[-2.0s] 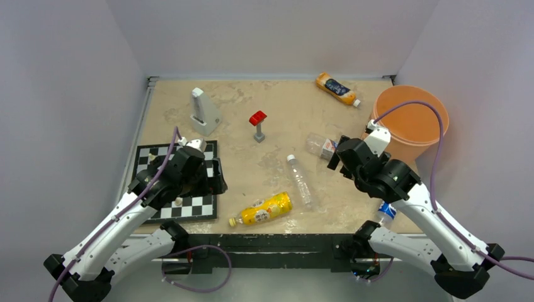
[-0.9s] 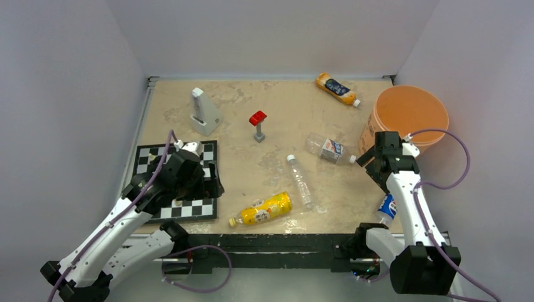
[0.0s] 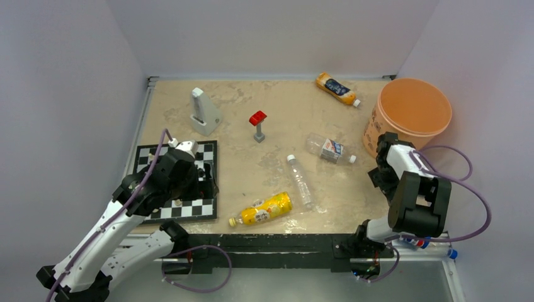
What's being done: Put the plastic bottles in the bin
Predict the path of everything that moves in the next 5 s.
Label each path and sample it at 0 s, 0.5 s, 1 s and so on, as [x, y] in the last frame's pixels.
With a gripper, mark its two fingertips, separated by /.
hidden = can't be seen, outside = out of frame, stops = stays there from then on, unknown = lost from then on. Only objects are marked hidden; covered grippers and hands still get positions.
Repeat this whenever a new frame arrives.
Pepsi bottle with blue cap: [421, 242] [421, 226] [422, 224] [421, 222] [421, 222] [421, 222] [421, 222] [422, 221] [429, 209] [468, 176] [463, 105]
robot's left gripper: [191, 191]/[217, 190] [193, 189]/[220, 188] [192, 188]/[218, 186] [188, 189]/[214, 187] [188, 190]/[214, 189] [189, 189]/[216, 188] [190, 188]/[217, 187] [190, 187]/[216, 186] [192, 187]/[219, 184] [200, 184]/[226, 182] [204, 184]/[229, 181]
robot's right gripper: [378, 187]/[392, 205] [380, 178]/[393, 199] [386, 188]/[395, 212] [398, 194]/[399, 218] [398, 193]/[398, 216] [396, 197]/[397, 217] [394, 202]/[395, 218] [395, 202]/[395, 214] [398, 194]/[398, 209] [423, 164]/[427, 182] [418, 116]/[431, 130]

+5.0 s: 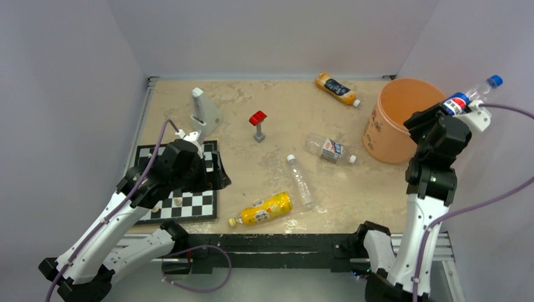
Pepsi bottle with blue cap: [463, 100] [432, 78] [404, 112] [402, 112] [398, 115] hidden hidden hidden hidden hidden hidden
slim clear unlabelled bottle: [300, 182] [300, 182] [300, 182] [300, 182] [300, 182] [300, 182] [307, 171] [353, 103] [411, 93] [407, 123] hidden
robot's left gripper: [204, 184]/[229, 181] [198, 186]/[223, 183] [192, 188]/[218, 185] [188, 190]/[213, 187] [186, 191]/[212, 188] [186, 190]/[212, 187] [186, 190]/[213, 187] [186, 190]/[213, 186] [183, 191]/[210, 188] stops
robot's right gripper: [417, 114]/[430, 127] [401, 96]/[416, 105] [397, 94]/[420, 107] [389, 84]/[416, 97] [307, 128]/[332, 128] [289, 171]/[312, 168] [294, 176]/[307, 175] [353, 101]/[370, 105] [418, 71]/[436, 81] [420, 80]/[445, 95] [367, 80]/[398, 78]

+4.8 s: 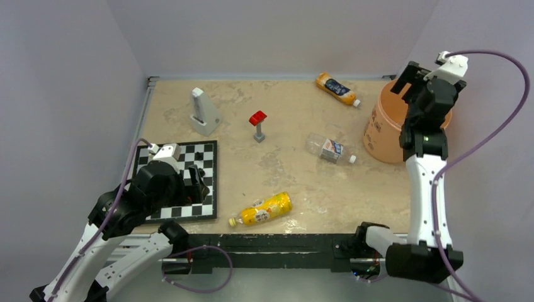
clear bottle with dark label: [330, 149] [330, 149] [330, 149] [330, 150] [330, 147] [332, 144] [342, 108] hidden hidden [395, 113] [395, 113]
robot's left gripper: [181, 191]/[208, 190] [183, 191]/[209, 188] [188, 190]/[213, 186] [190, 190]/[215, 187] [190, 192]/[214, 189] [184, 195]/[209, 192] [184, 195]/[209, 192] [178, 191]/[202, 187] [171, 194]/[197, 191] stops
robot's right gripper: [404, 75]/[434, 86] [322, 126]/[343, 112] [318, 147]/[332, 129] [316, 145]/[323, 136] [314, 139]/[330, 123] [318, 142]/[331, 131] [329, 100]/[342, 92] [413, 50]/[433, 57] [404, 73]/[432, 86] [286, 132]/[310, 114] [258, 215]/[261, 189]

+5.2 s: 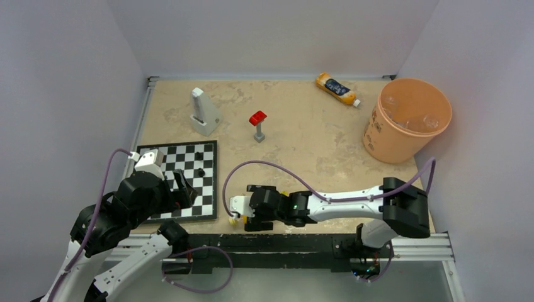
yellow bottle: [263, 209] [268, 193] [329, 125] [396, 83] [426, 84] [412, 113] stops
robot's left gripper: [170, 195]/[196, 192] [170, 196]/[196, 192] [170, 196]/[197, 193] [176, 193]/[203, 191] [176, 194]/[202, 192] [184, 189]/[210, 189] [184, 189]/[210, 188] [192, 185]/[218, 184] [201, 175]/[227, 175] [210, 166]/[235, 168] [209, 162]/[235, 165]
robot's right gripper: [258, 219]/[259, 194] [261, 216]/[262, 202] [312, 127]/[326, 118] [403, 66]/[422, 69] [418, 75]/[448, 86] [422, 69]/[455, 81] [321, 82]/[344, 69] [324, 98]/[341, 83] [336, 103]/[350, 88] [335, 95]/[344, 85] [332, 93]/[339, 87]

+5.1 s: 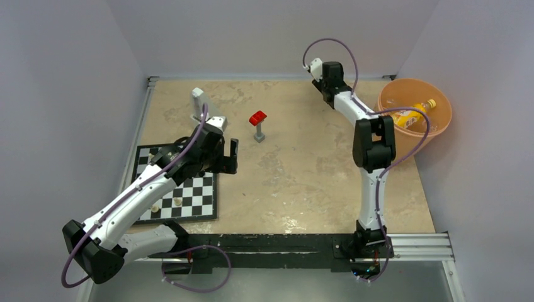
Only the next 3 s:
orange bottle with navy label: hidden [352, 53] [401, 62] [404, 87] [406, 91] stops
robot's left gripper: [209, 162]/[235, 165] [212, 163]/[238, 164] [217, 161]/[242, 162] [234, 163]/[254, 168] [229, 165]/[249, 169] [201, 176]/[223, 174] [193, 181]/[217, 178]
robot's right gripper: [330, 90]/[338, 83] [338, 56]/[351, 51] [403, 71]/[417, 73] [399, 79]/[426, 90] [371, 73]/[400, 76] [318, 113]/[344, 109] [326, 140]/[352, 142]

